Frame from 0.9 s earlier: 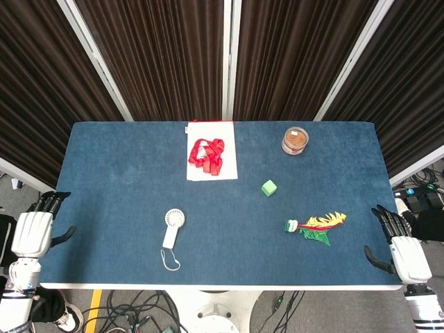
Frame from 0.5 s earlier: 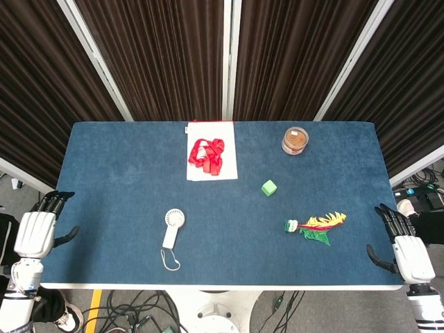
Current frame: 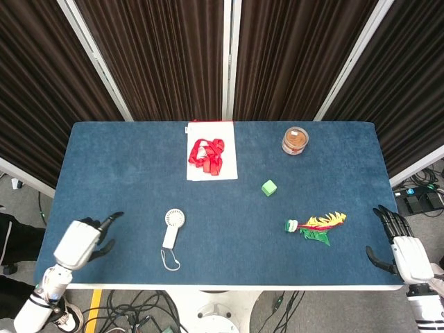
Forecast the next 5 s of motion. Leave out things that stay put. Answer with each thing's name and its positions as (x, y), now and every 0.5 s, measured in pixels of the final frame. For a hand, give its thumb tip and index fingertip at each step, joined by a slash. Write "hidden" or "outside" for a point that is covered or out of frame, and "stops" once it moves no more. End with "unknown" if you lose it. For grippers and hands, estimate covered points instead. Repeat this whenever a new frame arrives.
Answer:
left robot hand: (114, 241)/(123, 213) (141, 251)/(155, 228) (153, 251)/(170, 231) (154, 248)/(169, 228) (155, 247)/(171, 228) (157, 248)/(171, 229) (158, 248)/(171, 229) (159, 248)/(172, 228) (150, 242)/(161, 222) (118, 233)/(124, 208) (90, 227)/(92, 198)

